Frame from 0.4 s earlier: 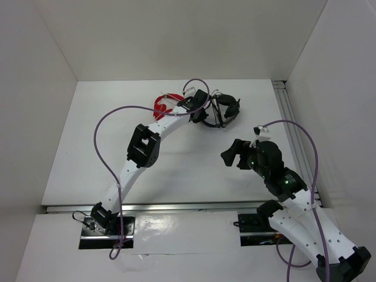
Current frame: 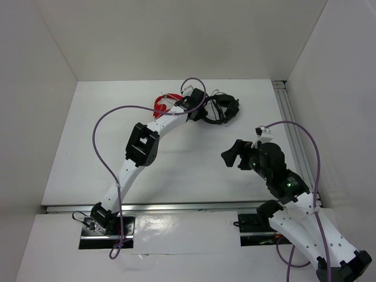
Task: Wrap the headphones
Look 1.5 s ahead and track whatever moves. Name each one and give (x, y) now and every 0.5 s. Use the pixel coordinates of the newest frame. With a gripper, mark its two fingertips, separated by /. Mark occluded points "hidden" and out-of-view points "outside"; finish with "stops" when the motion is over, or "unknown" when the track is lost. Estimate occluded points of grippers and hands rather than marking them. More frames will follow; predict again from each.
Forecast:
robot's left gripper: (200, 117)/(205, 114) (199, 118)/(214, 110) (179, 137)/(201, 134) (107, 169)/(125, 166)
robot's right gripper: (222, 153)/(239, 154) (222, 154)/(239, 155) (223, 154)/(240, 153) (259, 149)/(280, 149)

